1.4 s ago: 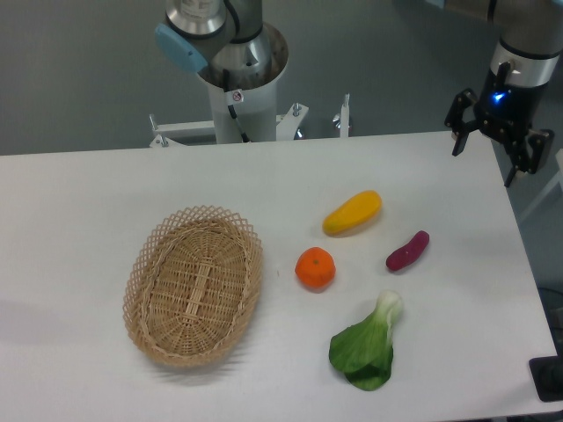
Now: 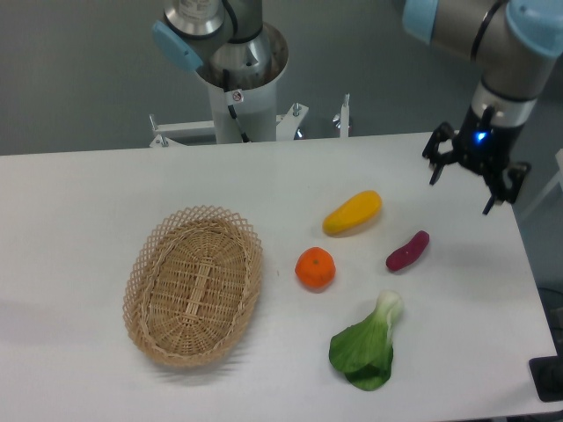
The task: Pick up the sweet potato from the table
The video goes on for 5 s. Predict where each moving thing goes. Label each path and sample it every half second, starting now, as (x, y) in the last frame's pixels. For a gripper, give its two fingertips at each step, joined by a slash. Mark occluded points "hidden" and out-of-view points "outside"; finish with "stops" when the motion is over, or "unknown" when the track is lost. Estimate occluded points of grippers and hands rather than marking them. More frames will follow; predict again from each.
purple sweet potato: (408, 251) (408, 251) (408, 251) (408, 251) (408, 251) (404, 255) (411, 256) (416, 260) (403, 271) (370, 285) (336, 298)
gripper: (485, 208)/(435, 182) (465, 260)/(419, 236) (438, 266)/(398, 242) (425, 266)/(386, 242) (421, 267)/(386, 246) (413, 265)/(392, 252) (416, 265)/(398, 254) (430, 266)/(413, 256) (416, 289)/(395, 281) (362, 318)/(338, 310) (346, 315)/(322, 308)

